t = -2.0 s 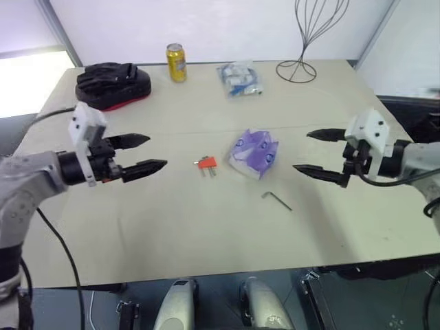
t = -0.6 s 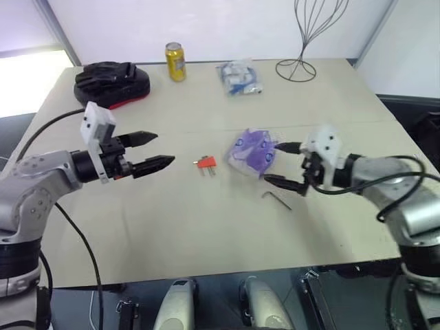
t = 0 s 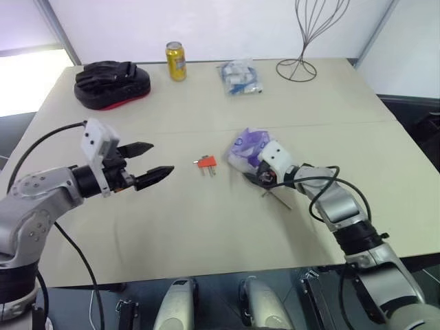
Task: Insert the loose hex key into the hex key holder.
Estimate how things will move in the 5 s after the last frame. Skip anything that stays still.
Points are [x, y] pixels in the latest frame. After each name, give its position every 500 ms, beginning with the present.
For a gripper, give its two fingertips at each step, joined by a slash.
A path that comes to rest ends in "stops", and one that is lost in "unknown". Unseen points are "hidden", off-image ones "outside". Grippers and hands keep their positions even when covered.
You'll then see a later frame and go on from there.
purple plastic packet: [251, 152] [336, 127] [398, 138] [391, 157] stops
orange hex key holder: [207, 164] [207, 164] [202, 164] [202, 164] [202, 164] [202, 164] [202, 164] [202, 164] [199, 165] [197, 166] [201, 162]
left gripper: [154, 146]/[175, 167] [157, 147]/[178, 168] [162, 147]/[183, 168] [163, 146]/[184, 167] [162, 144]/[183, 166] [153, 144]/[175, 165] [136, 145]/[159, 165] [138, 146]/[161, 166] [139, 147]/[162, 167] [140, 146]/[163, 166] [142, 144]/[165, 164]
right gripper: [252, 155]/[243, 173] [330, 127]/[330, 141] [385, 132]/[392, 142] [363, 122]/[362, 137] [298, 107]/[285, 128] [238, 147]/[226, 168] [219, 151]/[208, 173] [219, 148]/[208, 167] [210, 152]/[200, 173] [205, 156]/[197, 174] [206, 159]/[204, 166]

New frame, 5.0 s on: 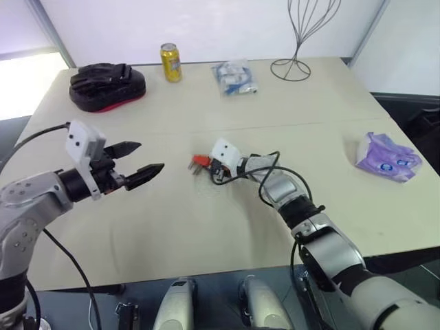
orange hex key holder: [201, 162] [199, 127] [189, 120] [188, 121] [187, 118] [189, 117] [190, 121] [188, 129] stops
silver hex key: hidden [273, 197] [273, 197] [273, 197] [273, 197] [273, 197] [274, 198] [278, 199] [278, 199] [277, 199] [254, 155]
left gripper: [142, 144]/[165, 164] [165, 108]/[182, 128] [188, 103]/[200, 122] [188, 108]/[201, 127] [189, 115]/[197, 124] [191, 115]/[198, 120] [192, 120]/[199, 125] [191, 129]/[197, 133] stops
right gripper: [206, 159]/[204, 166] [207, 117]/[208, 134] [196, 109]/[200, 127] [195, 108]/[200, 127] [195, 105]/[199, 125] [196, 102]/[200, 130] [215, 122]/[217, 157] [265, 177]/[256, 203] [268, 182]/[260, 207] [269, 190]/[267, 194] [249, 143]/[247, 146]

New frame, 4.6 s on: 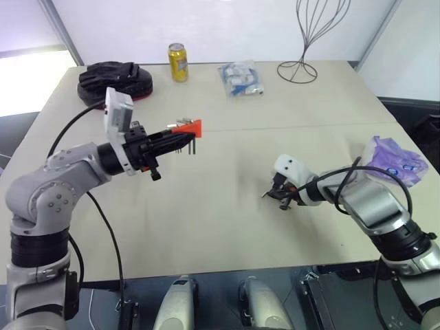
orange hex key holder: [187, 131] [191, 128] [194, 126] stops
silver hex key: [277, 199] [246, 139] [216, 83] [203, 78] [200, 83] [201, 85] [202, 85] [203, 86] [200, 88] [200, 90] [202, 98]
left gripper: [189, 131]/[195, 135] [193, 128]/[199, 132] [196, 125]/[202, 129] stops
right gripper: [269, 190]/[267, 194] [242, 125]/[240, 129] [215, 64]/[213, 68] [202, 58]/[200, 62] [198, 64]/[196, 69] [199, 66]/[197, 70] [201, 66]/[199, 70] [201, 67]/[199, 72] [198, 69]/[196, 73] [199, 71]/[196, 75] [210, 79]/[204, 86]

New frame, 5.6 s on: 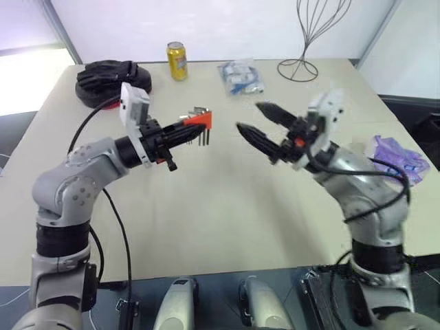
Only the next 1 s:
orange hex key holder: [198, 123] [220, 160] [217, 173]
silver hex key: [206, 124] [226, 161] [223, 174]
left gripper: [200, 122]/[206, 126] [221, 159]/[227, 163] [217, 171]/[223, 174]
right gripper: [255, 103]/[236, 124] [270, 154]/[257, 176] [268, 161]/[255, 184]

